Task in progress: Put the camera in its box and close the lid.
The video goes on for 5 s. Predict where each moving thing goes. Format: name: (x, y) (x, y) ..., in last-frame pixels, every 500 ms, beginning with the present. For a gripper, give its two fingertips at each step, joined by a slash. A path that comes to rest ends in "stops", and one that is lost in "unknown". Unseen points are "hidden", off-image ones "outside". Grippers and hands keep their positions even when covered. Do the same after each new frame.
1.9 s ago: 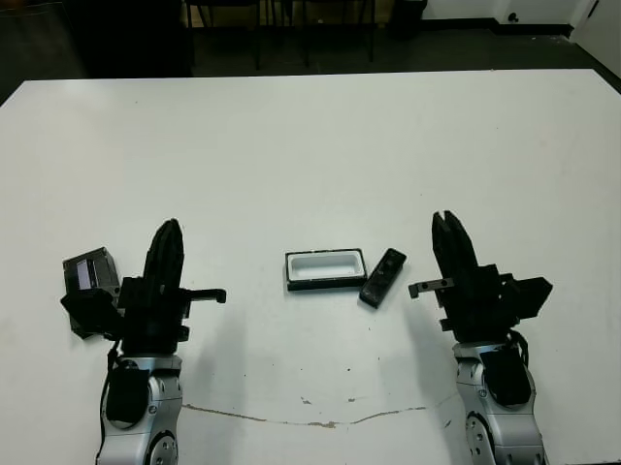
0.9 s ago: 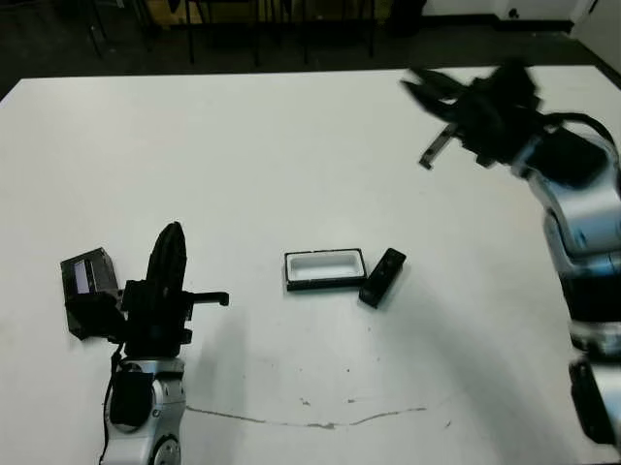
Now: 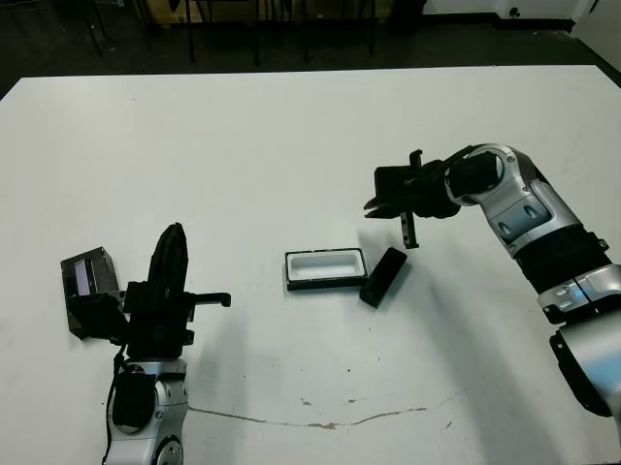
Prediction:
black slim camera: (382, 278) (383, 279) (386, 282) (390, 289) stops
right gripper: (365, 216)/(364, 208) (372, 235)/(372, 228) (387, 253)/(386, 245) (404, 266)/(402, 257) (410, 271)/(407, 261) (423, 250)/(420, 238) (429, 240)/(425, 215) (427, 286)/(410, 237) (422, 299)/(402, 245) (417, 312)/(394, 253) (412, 318)/(393, 263)

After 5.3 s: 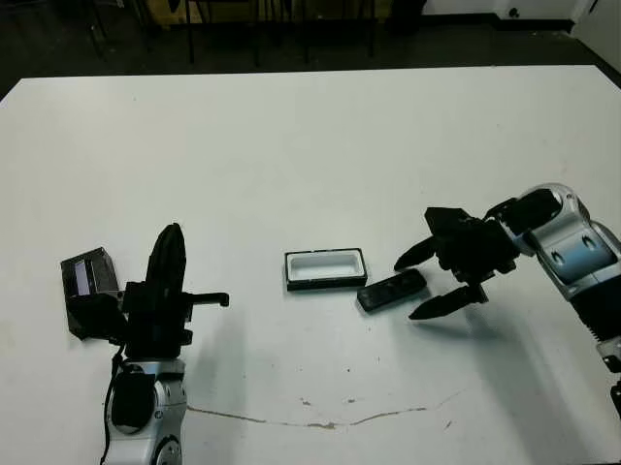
black slim camera: (391, 291) (396, 293) (403, 287) (411, 300) (428, 360) (435, 384) (435, 384) (435, 384) (435, 384) (435, 384) (441, 373)
right gripper: (408, 318)/(394, 269) (415, 306)/(407, 278) (428, 297)/(421, 276) (423, 280)/(419, 261) (412, 257)/(410, 246) (430, 254)/(433, 244) (459, 282)/(468, 261) (452, 368)/(468, 311) (433, 395)/(457, 328) (420, 413)/(450, 340) (427, 390)/(465, 336)

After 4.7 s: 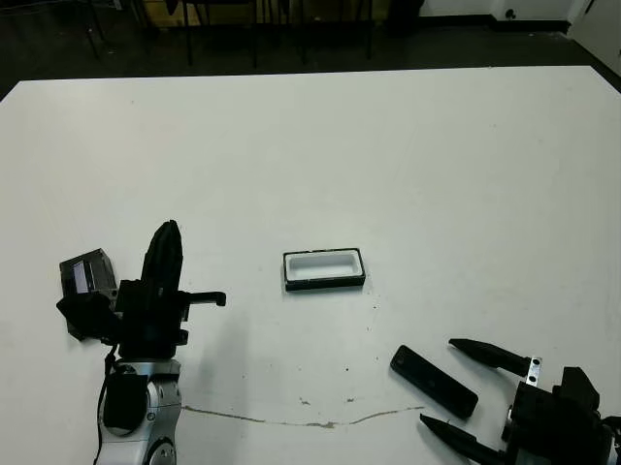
black slim camera: (435, 384) (444, 365) (446, 366) (445, 343) (435, 227) (377, 197) (341, 229) (341, 245) (341, 249) (339, 257) (336, 263)
right gripper: (419, 415)/(448, 341) (433, 374)/(476, 332) (438, 379)/(461, 346) (437, 359)/(450, 330) (424, 243)/(439, 215) (374, 211)/(381, 185) (346, 242)/(343, 218) (347, 258)/(342, 233) (348, 262)/(342, 237) (346, 268)/(341, 243) (342, 273)/(338, 248)

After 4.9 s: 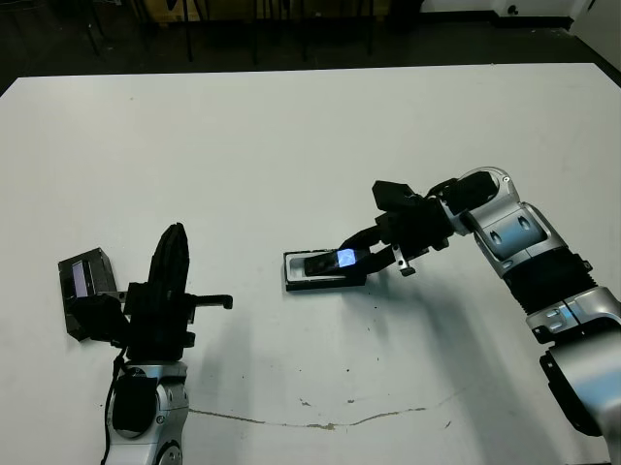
black slim camera: (338, 263) (328, 264) (322, 263) (323, 261) (323, 264) (323, 265) (322, 265) stops
black box lid: (89, 294) (87, 295) (86, 295) (87, 294) (87, 294) (87, 294) (86, 295) (82, 298) (82, 298) (81, 298) (73, 300)
left gripper: (173, 225)/(180, 223) (172, 225)/(180, 223) (172, 226)/(180, 224) (172, 226)/(180, 224) (172, 227)/(180, 225) (172, 227)/(179, 225) (144, 214)/(155, 211) (20, 178)/(64, 170) (0, 271)/(73, 221) (27, 298)/(107, 273) (29, 308)/(98, 287)
right gripper: (344, 273)/(340, 248) (334, 274)/(329, 249) (334, 270)/(327, 240) (349, 257)/(339, 213) (360, 235)/(358, 167) (367, 209)/(376, 140) (355, 210)/(385, 160) (376, 225)/(387, 212) (388, 225)/(395, 218) (399, 235)/(406, 230) (401, 234)/(407, 228)

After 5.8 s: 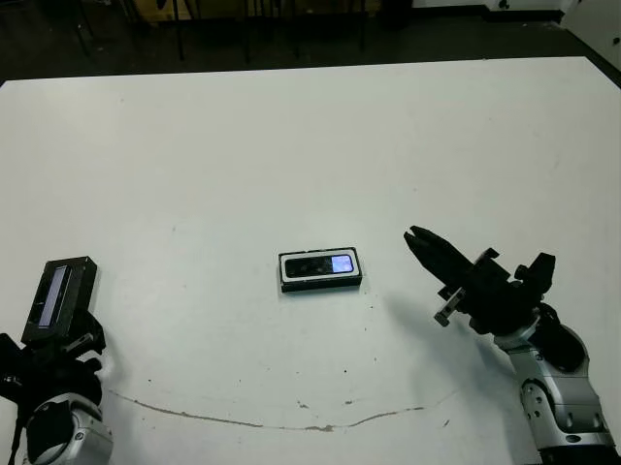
black box lid: (60, 303) (67, 283) (123, 238) (191, 197) (227, 206) (263, 215) (256, 227) (240, 240) (234, 256) (227, 272) (232, 276)
left gripper: (32, 325)/(84, 310) (52, 315)/(98, 300) (104, 282)/(148, 266) (160, 239)/(206, 236) (190, 238)/(233, 245) (220, 237)/(260, 254) (213, 248)/(251, 266) (199, 261)/(237, 279) (195, 279)/(233, 293) (190, 298)/(230, 307) (190, 290)/(232, 313)
right gripper: (405, 232)/(410, 227) (408, 232)/(415, 226) (402, 236)/(407, 229) (397, 239)/(403, 232) (396, 236)/(402, 230) stops

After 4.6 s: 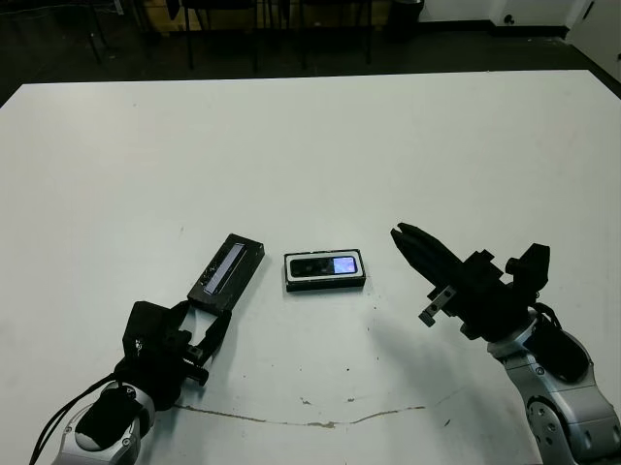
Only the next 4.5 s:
black box lid: (226, 275) (233, 276) (234, 275) (234, 275) (233, 273) (231, 267) (227, 259) (224, 249) (220, 236) (226, 243)
left gripper: (189, 301)/(229, 310) (190, 287)/(233, 314) (175, 277)/(237, 313) (174, 286)/(237, 310) (179, 272)/(238, 296) (181, 259)/(237, 285) (183, 247)/(235, 274) (185, 239)/(228, 266) (186, 238)/(215, 261) (188, 252)/(220, 273)
right gripper: (391, 230)/(398, 224) (392, 235)/(399, 230) (390, 233)/(397, 228) (390, 237)/(397, 232) (389, 238)/(396, 232) (389, 238)/(396, 232) (390, 239)/(397, 233) (393, 243)/(400, 237) stops

